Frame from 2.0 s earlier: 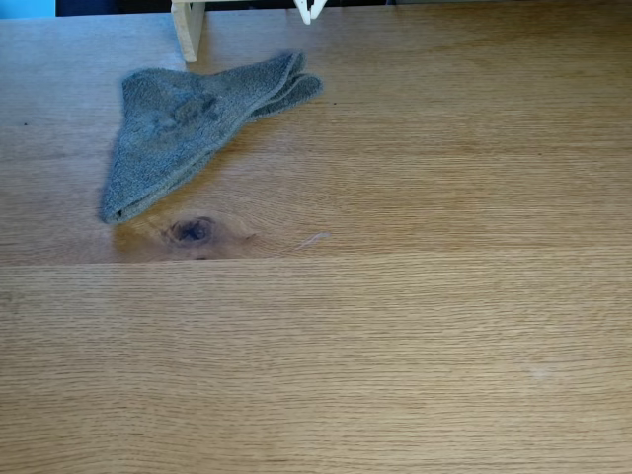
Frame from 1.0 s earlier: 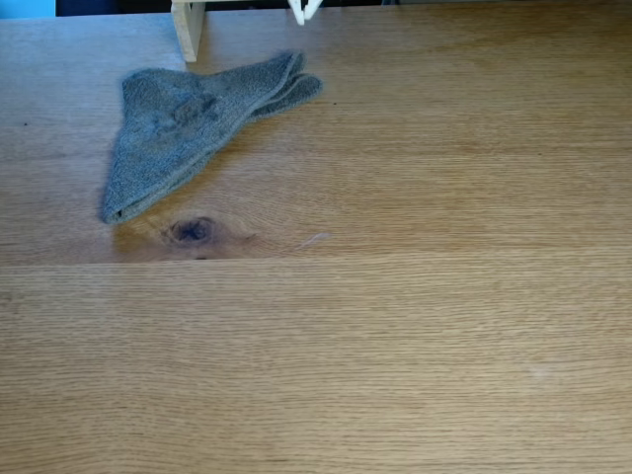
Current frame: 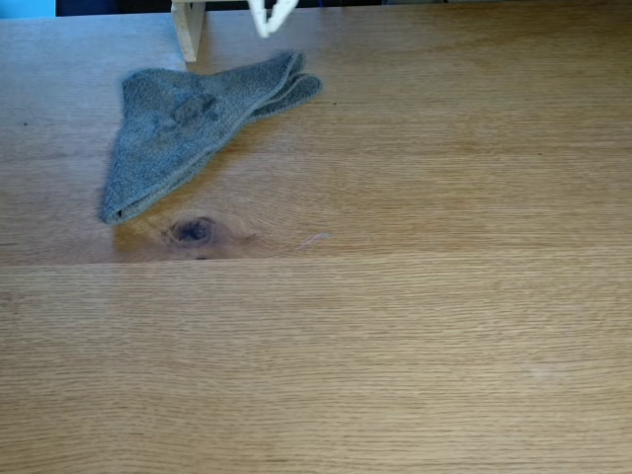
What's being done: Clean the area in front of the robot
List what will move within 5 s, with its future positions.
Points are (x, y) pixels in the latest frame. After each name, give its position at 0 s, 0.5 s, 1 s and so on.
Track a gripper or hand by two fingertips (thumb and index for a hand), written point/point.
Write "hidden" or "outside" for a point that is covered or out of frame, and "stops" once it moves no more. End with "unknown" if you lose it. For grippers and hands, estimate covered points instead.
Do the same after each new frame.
gray folded cloth: (188, 123) (188, 123) (188, 124) (182, 127) (214, 119) (272, 103) (340, 84) (373, 124) (374, 197) (319, 241) (264, 285)
white robot gripper: (264, 37)/(271, 32) (186, 81)/(233, 95) (180, 104)/(234, 121) (182, 110)/(211, 122) (205, 94)/(217, 99) (247, 69)/(261, 69) (310, 53)/(325, 47) (346, 102)/(359, 92) (347, 183)/(360, 169) (290, 226)/(305, 211) (234, 269)/(249, 252)
human hand: outside (612, 3)/(598, 16) (586, 24)/(568, 41) (573, 28)/(552, 47) outside outside outside outside outside outside (630, 153)/(629, 188)

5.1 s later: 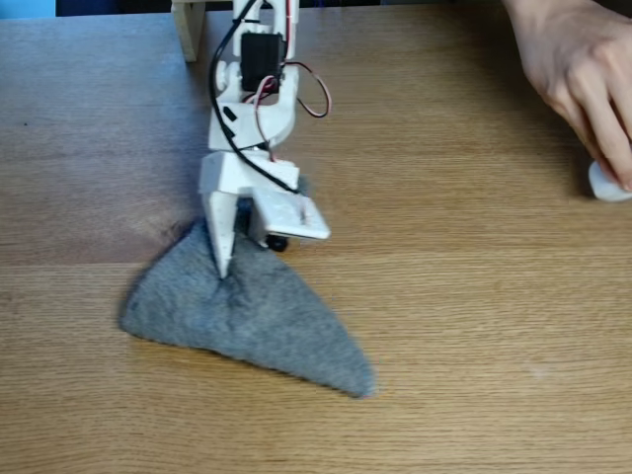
gray folded cloth: (253, 294) (313, 282) (373, 270) (312, 264) (291, 230) (326, 236) (311, 267) (178, 214) (141, 114) (140, 114) (140, 135)
white robot gripper: (223, 277)/(238, 261) (282, 266)/(296, 251) (340, 254)/(355, 242) (283, 248)/(298, 240) (275, 215)/(290, 211) (309, 220)/(324, 212) (283, 246)/(298, 233) (153, 181)/(168, 179) (123, 84)/(136, 87) (128, 87)/(151, 93) (154, 90)/(207, 99)
human hand: (630, 153)/(629, 188) outside outside (630, 57)/(630, 81) outside outside (630, 143)/(630, 178) outside outside outside outside

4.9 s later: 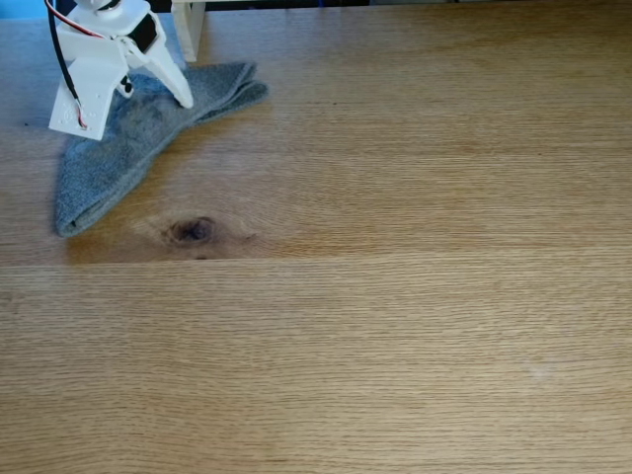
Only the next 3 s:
white robot gripper: (128, 97)/(189, 108) (226, 72)/(258, 74) (308, 38)/(317, 33) (264, 22)/(271, 16) (294, 36)/(300, 31) (301, 31)/(307, 26) (305, 25)/(312, 20)

